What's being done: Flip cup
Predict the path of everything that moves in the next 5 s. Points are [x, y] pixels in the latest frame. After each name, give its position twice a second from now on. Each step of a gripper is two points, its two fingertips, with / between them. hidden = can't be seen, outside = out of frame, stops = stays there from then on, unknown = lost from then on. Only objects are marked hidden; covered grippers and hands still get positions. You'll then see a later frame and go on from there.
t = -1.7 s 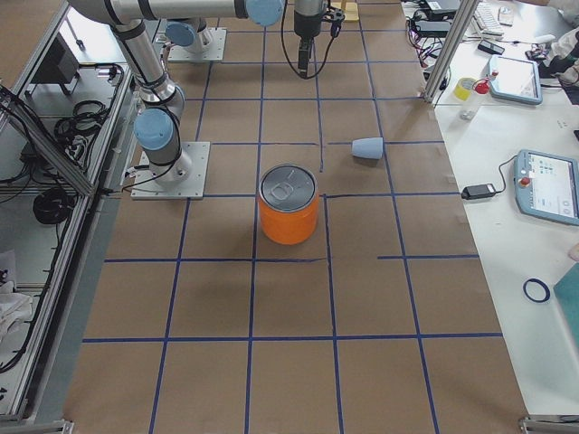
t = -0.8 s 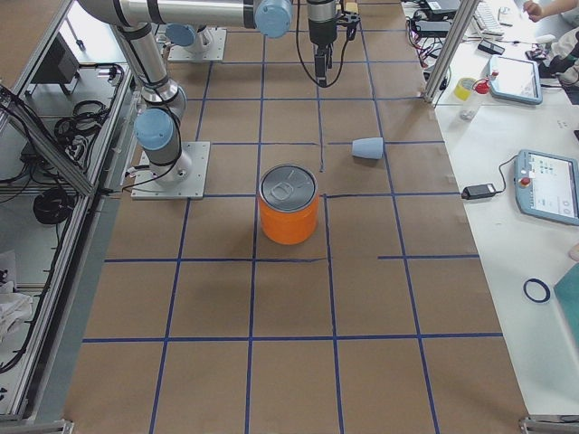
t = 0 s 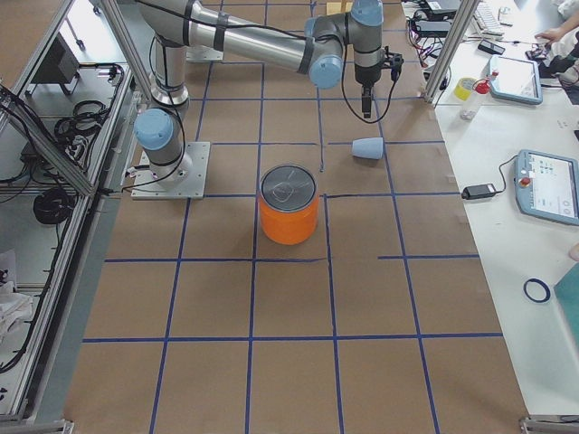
light blue cup: [367, 148] [367, 148] [367, 148] [367, 148] [367, 148] [367, 145] [366, 132] [359, 110] [352, 99] [346, 89] [339, 85]
robot's right gripper: [369, 99]/[367, 117] [376, 125]/[380, 143] [376, 134]/[381, 152] [376, 137]/[379, 155] [374, 141]/[376, 157] [372, 148]/[373, 153] [374, 136]/[376, 141] [363, 108]/[367, 112] [353, 93]/[357, 96] [347, 86]/[352, 87] [337, 82]/[343, 82]

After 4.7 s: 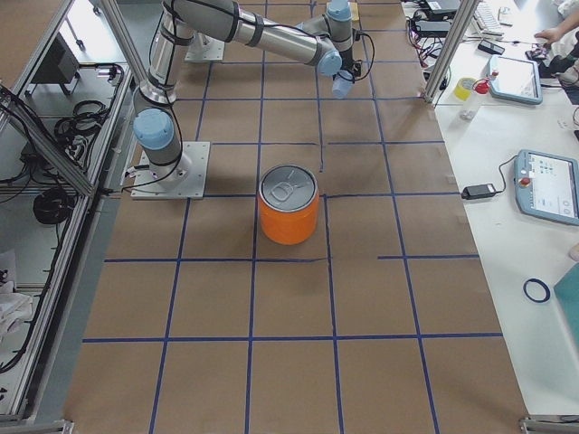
light blue cup: [343, 84] [336, 85] [330, 86] [324, 87] stops
robot's left gripper: outside outside outside outside outside outside outside outside outside outside/[330, 4] [326, 31]/[329, 35]
robot's right gripper: [342, 82]/[348, 83] [334, 82]/[340, 80] [327, 83]/[333, 81] [320, 86]/[326, 85] [318, 83]/[324, 81] [319, 81]/[325, 80] [312, 81]/[332, 76] [318, 74]/[338, 69] [326, 66]/[349, 64] [330, 59]/[354, 65] [329, 51]/[347, 64]

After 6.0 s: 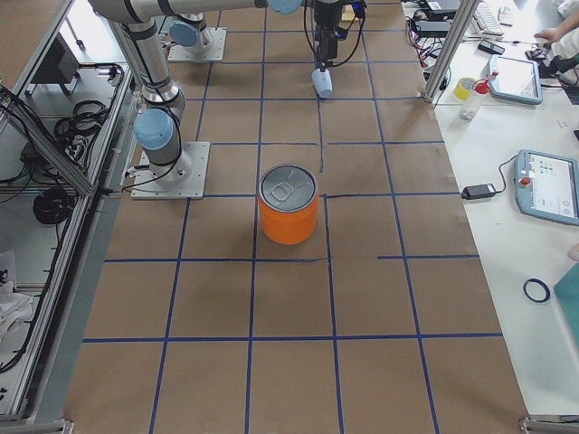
light blue cup: [322, 83] [325, 79] [335, 68] [353, 47] [351, 42] [349, 37] stops
robot's left gripper: [321, 71]/[324, 72] [323, 79]/[325, 78] [340, 64]/[341, 64] [357, 42]/[357, 43] [356, 34]/[356, 34] [350, 36]/[350, 36] [346, 37]/[345, 39] [351, 20]/[348, 32] [349, 1]/[347, 13] outside/[329, 5] outside

